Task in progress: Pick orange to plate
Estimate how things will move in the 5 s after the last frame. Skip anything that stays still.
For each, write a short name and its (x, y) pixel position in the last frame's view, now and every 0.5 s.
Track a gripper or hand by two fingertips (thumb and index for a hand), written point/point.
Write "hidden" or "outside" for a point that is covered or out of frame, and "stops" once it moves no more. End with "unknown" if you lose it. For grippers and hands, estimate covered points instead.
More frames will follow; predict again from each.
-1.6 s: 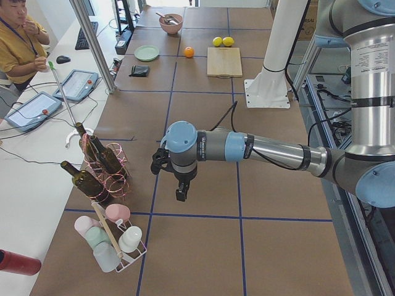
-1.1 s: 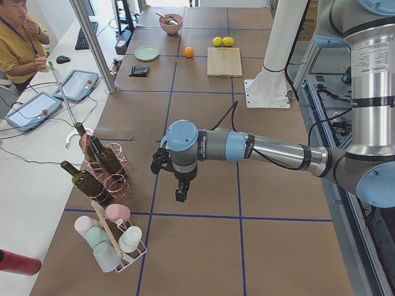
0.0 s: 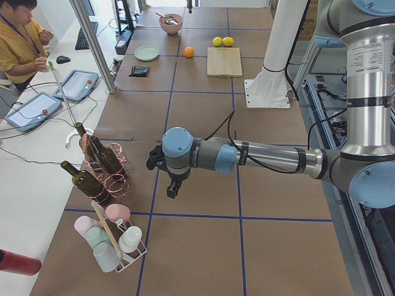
light blue plate: (175, 149) (175, 149) (175, 149) (175, 149) (176, 147) (180, 119) (185, 89) (189, 89) stops
hand on the left: (47, 33)/(52, 36) (45, 33)/(50, 36) (42, 29)/(45, 30) (36, 17)/(33, 13) (33, 16)/(36, 10) (25, 17)/(28, 9) (17, 18)/(20, 9) (18, 18)/(20, 10) (18, 18)/(21, 10) (20, 20)/(23, 13) (29, 27)/(32, 24)
robot's left gripper: (175, 192)/(185, 173) (180, 172)/(186, 155) (177, 163)/(180, 148) (177, 164)/(179, 151) (178, 158)/(178, 154) (177, 133)/(177, 133) (190, 98)/(190, 97) (195, 97)/(195, 97) (196, 99)/(195, 96) (197, 98)/(196, 90) (197, 98)/(196, 90)
robot's right gripper: (190, 11)/(188, 6) (190, 12)/(188, 7) (191, 13)/(188, 9) (191, 14)/(189, 10) (191, 14)/(189, 10) (191, 15)/(189, 11) (191, 15)/(189, 11) (192, 15)/(189, 12) (191, 16)/(189, 13) (189, 25)/(187, 21) (187, 41)/(187, 36)

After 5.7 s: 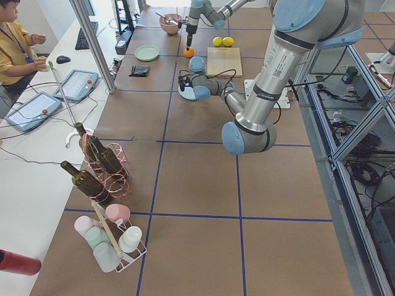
orange: (189, 52) (189, 52) (189, 52) (189, 52) (187, 53) (189, 65) (193, 80) (194, 83) (193, 84) stops
hand on the left: (41, 36)/(46, 39) (43, 50)/(48, 53) (44, 49)/(49, 52) (45, 47)/(50, 51) (45, 47)/(50, 51) (45, 47)/(51, 51) (44, 41)/(48, 42) (39, 38)/(43, 37) (36, 42)/(40, 41) (40, 43)/(45, 43) (48, 43)/(54, 44)
hand on the right: (44, 58)/(46, 62) (38, 47)/(42, 50) (40, 46)/(44, 49) (43, 46)/(47, 49) (43, 46)/(47, 49) (44, 46)/(48, 49) (43, 42)/(47, 43) (39, 40)/(42, 39) (36, 42)/(40, 43) (39, 43)/(43, 45) (44, 43)/(50, 45)
robot's left gripper: (198, 98)/(196, 90) (198, 99)/(196, 91) (198, 99)/(196, 91) (198, 99)/(196, 91) (198, 97)/(197, 88) (201, 88)/(200, 79) (202, 85)/(200, 74) stops
robot's right gripper: (187, 49)/(187, 44) (188, 51)/(188, 46) (188, 53)/(188, 47) (188, 54)/(188, 48) (187, 54)/(186, 49) (188, 69)/(189, 65) (191, 84)/(193, 79) (191, 86)/(193, 80) stops

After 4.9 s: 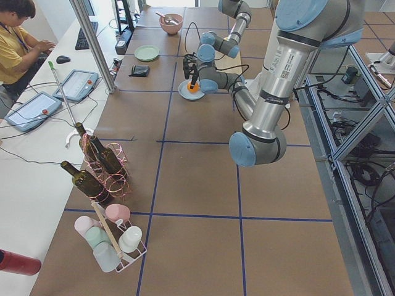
hand on the left: (48, 43)/(54, 44) (47, 45)/(53, 46) (46, 46)/(52, 48) (45, 47)/(51, 51) (38, 33)/(42, 33) (41, 34)/(44, 34) stops
hand on the right: (44, 43)/(50, 45) (44, 44)/(49, 46) (43, 45)/(48, 47) (43, 46)/(47, 49) (36, 38)/(40, 39) stops
robot's left gripper: (201, 86)/(200, 75) (201, 86)/(200, 75) (200, 87)/(199, 76) (194, 104)/(194, 93) (179, 142)/(184, 131) (178, 176)/(185, 163) (178, 201)/(185, 187) (183, 208)/(190, 186) (185, 207)/(192, 185) (182, 202)/(190, 181) (187, 211)/(193, 190)
robot's right gripper: (190, 88)/(192, 82) (190, 87)/(192, 81) (193, 74)/(195, 69) (190, 44)/(192, 40) (190, 16)/(188, 10) (194, 1)/outside outside outside (198, 2)/outside stops

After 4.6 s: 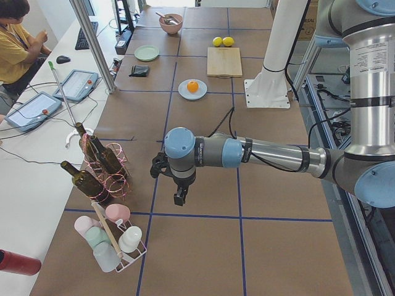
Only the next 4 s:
robot's left gripper: (183, 202)/(190, 181) (188, 213)/(194, 191) (192, 214)/(196, 192) (193, 217)/(197, 194) (190, 216)/(195, 194) stops

